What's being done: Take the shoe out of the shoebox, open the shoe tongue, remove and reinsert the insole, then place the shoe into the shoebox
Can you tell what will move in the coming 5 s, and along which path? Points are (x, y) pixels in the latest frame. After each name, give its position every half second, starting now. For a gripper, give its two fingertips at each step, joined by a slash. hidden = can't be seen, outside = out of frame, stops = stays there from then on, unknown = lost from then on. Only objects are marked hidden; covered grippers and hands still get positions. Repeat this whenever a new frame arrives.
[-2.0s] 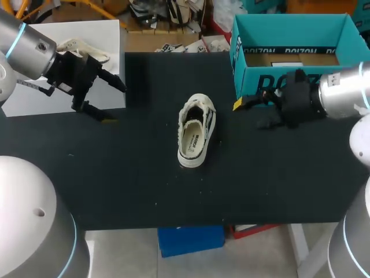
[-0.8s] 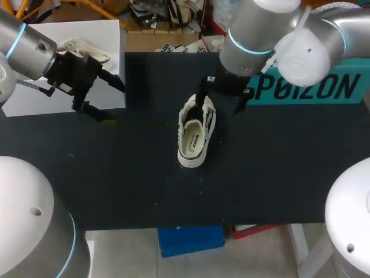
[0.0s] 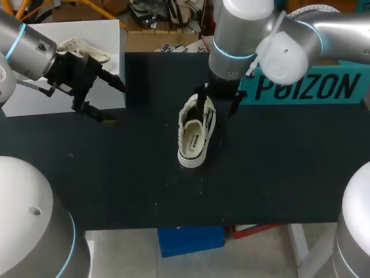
black and cream canvas sneaker: (196, 131) (196, 131) (196, 131) (196, 131) (198, 131) (198, 131) (198, 124) (207, 103) (216, 82) (231, 66) (255, 58)
robot's right gripper: (202, 113)/(225, 115) (204, 122)/(219, 123) (200, 125)/(219, 126) (204, 131)/(217, 132) (210, 132)/(210, 132) (210, 132)/(210, 132) (210, 123)/(211, 123) (214, 96)/(215, 96) (231, 60)/(231, 59) (230, 56)/(230, 56) (237, 52)/(237, 51)

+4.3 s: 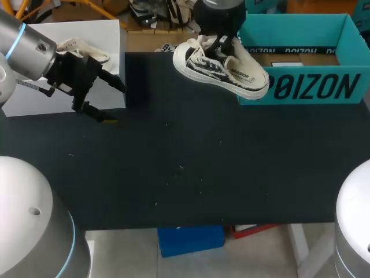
black and cream canvas sneaker: (221, 69) (246, 61) (270, 53) (295, 45) (298, 44) (299, 44) (298, 47) (298, 49) (297, 54) (297, 59) (296, 65)
robot's right gripper: (230, 56)/(231, 56) (229, 55)/(230, 55) (259, 43)/(259, 43) (297, 32)/(297, 31) (302, 33)/(302, 32) (299, 33)/(299, 33) (297, 39)/(297, 39) (298, 41)/(298, 40) (298, 47)/(298, 46) (297, 54)/(297, 54) (295, 61)/(295, 61)

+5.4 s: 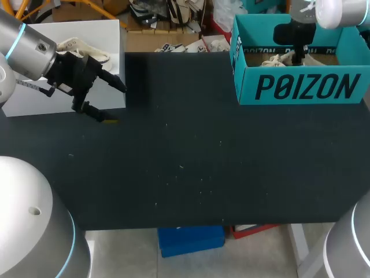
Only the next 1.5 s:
robot's right gripper: (293, 66)/(293, 66) (290, 71)/(290, 71) (295, 69)/(295, 60) (304, 54)/(303, 37)

